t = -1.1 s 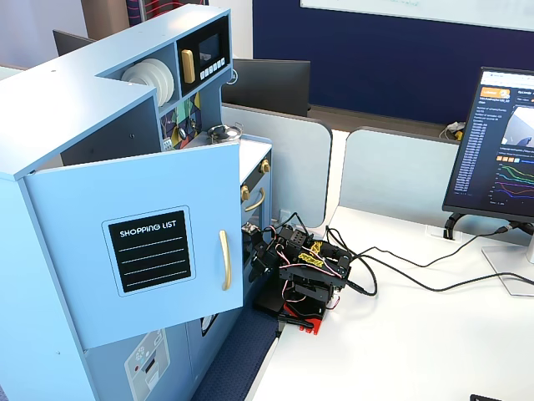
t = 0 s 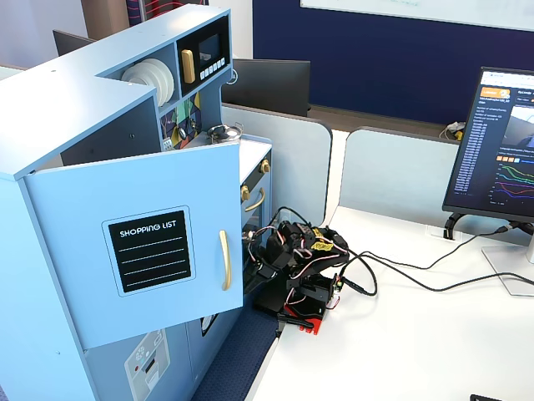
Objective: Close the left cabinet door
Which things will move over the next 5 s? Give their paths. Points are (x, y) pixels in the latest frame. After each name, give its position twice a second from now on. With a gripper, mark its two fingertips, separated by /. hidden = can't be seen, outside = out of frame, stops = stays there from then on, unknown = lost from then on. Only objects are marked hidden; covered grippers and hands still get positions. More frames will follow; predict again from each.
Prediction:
light blue cabinet door with shopping list: (143, 241) (143, 241) (143, 241) (143, 240) (139, 236) (122, 221) (108, 215) stops
black robot gripper: (239, 288)/(245, 293) (246, 289)/(255, 294) (252, 289)/(264, 295) (248, 288)/(261, 294) (230, 280)/(242, 287) (189, 247)/(195, 255) (172, 226)/(176, 234) (187, 232)/(188, 239) (225, 254)/(227, 260) (248, 271)/(250, 274) (250, 276)/(252, 279)

